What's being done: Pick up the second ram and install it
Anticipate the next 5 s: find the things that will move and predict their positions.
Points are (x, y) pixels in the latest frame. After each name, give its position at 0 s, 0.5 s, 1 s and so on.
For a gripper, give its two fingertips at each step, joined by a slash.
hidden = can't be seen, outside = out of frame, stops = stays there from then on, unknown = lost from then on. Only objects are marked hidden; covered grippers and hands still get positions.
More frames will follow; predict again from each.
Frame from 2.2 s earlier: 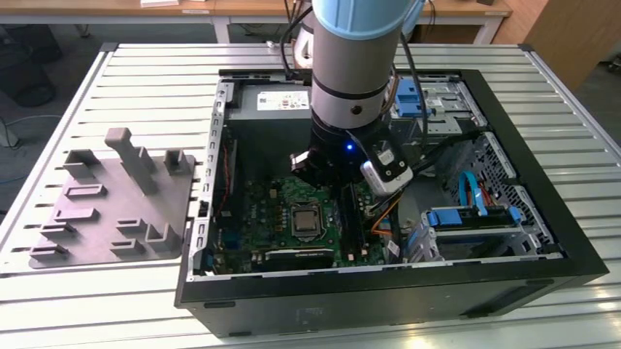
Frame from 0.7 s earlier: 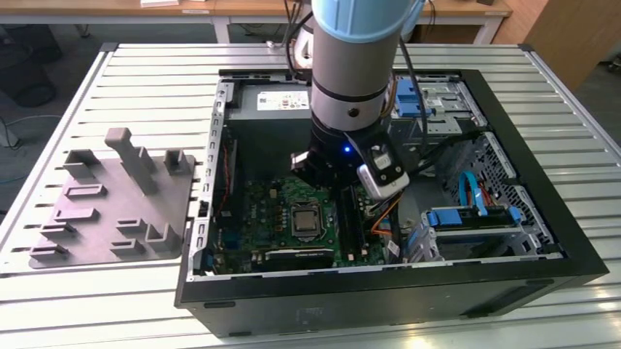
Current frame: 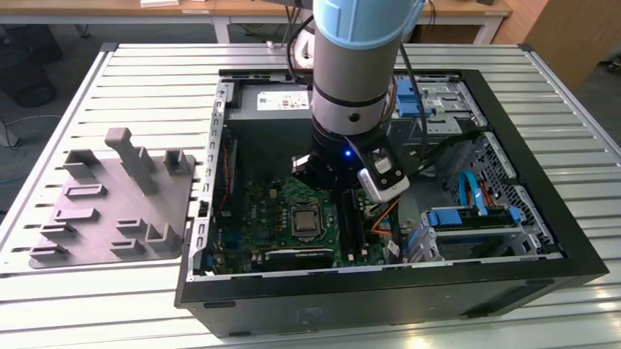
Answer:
RAM stick: (335, 193) (337, 195) (339, 197) (342, 200) (342, 202) (343, 205) (344, 207) stops
gripper: (340, 202)/(337, 202) (343, 203)/(340, 203) (344, 204)/(341, 204) (348, 206)/(345, 206) (349, 207)/(347, 207) (349, 209)/(347, 209) stops

